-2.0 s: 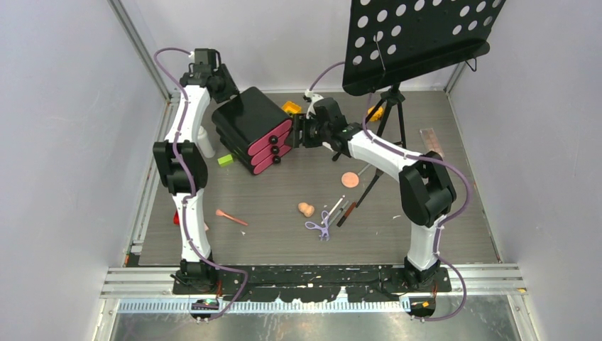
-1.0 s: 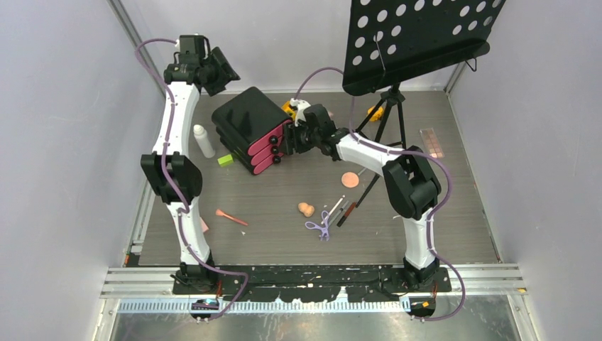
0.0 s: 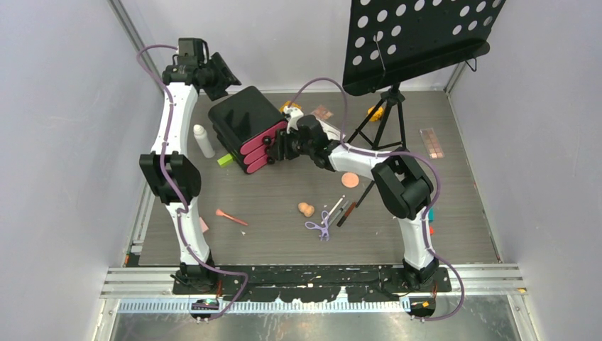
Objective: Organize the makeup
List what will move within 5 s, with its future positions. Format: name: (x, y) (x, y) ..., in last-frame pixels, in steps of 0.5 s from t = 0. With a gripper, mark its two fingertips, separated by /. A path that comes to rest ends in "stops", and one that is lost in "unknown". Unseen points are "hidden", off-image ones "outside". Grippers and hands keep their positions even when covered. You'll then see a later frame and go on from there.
pink drawer with black knob: (250, 135) (250, 135) (250, 135) (251, 136) (256, 143) (268, 156) (274, 163) (278, 166) stops
robot's right gripper: (268, 154)/(277, 150) (266, 152)/(275, 150) (265, 152)/(273, 150) (265, 152)/(271, 151) (276, 163)/(282, 161) (287, 179)/(293, 177) (294, 187)/(300, 185) (297, 190)/(304, 188) (298, 190)/(304, 187) (299, 193)/(311, 188) (301, 186)/(312, 182)

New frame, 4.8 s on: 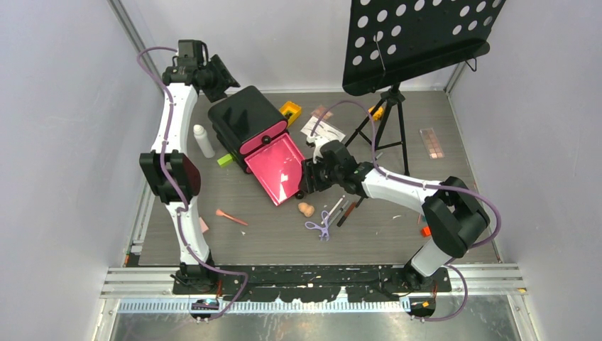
robot's left gripper: (226, 94)/(237, 84) (224, 89)/(236, 80) (218, 81)/(231, 72) (211, 77)/(224, 68) (211, 72)/(224, 65) (211, 72)/(225, 66) (212, 75)/(225, 69) (212, 78)/(226, 71) (216, 89)/(227, 83) (222, 96)/(229, 91) (229, 96)/(231, 95)
robot's right gripper: (300, 186)/(311, 182) (303, 187)/(313, 183) (303, 174)/(314, 171) (309, 184)/(318, 181) (308, 167)/(320, 170) (310, 170)/(319, 178) (309, 179)/(316, 186) (308, 183)/(313, 188) (307, 184)/(309, 187) stops

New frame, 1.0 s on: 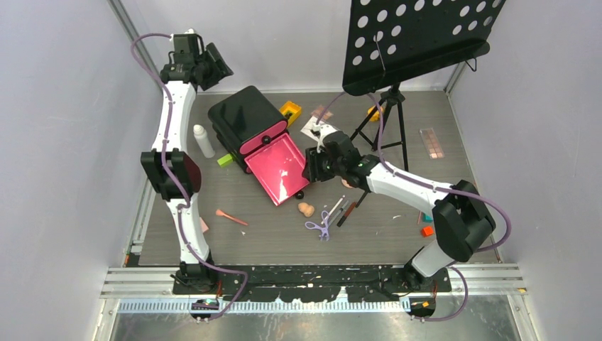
robot's left gripper: (217, 80)/(230, 71) (211, 77)/(224, 68) (211, 72)/(224, 65) (211, 73)/(225, 66) (212, 75)/(225, 69) (212, 78)/(226, 72) (216, 89)/(227, 83) (222, 96)/(229, 91) (229, 96)/(231, 95) stops
robot's right gripper: (304, 175)/(314, 171) (309, 184)/(318, 181) (308, 166)/(320, 170) (310, 170)/(319, 178) (309, 179)/(316, 186) (308, 183)/(313, 188) (307, 184)/(309, 187) (307, 184)/(308, 186) (307, 184)/(307, 185) (306, 178)/(306, 179) (308, 176)/(308, 177)

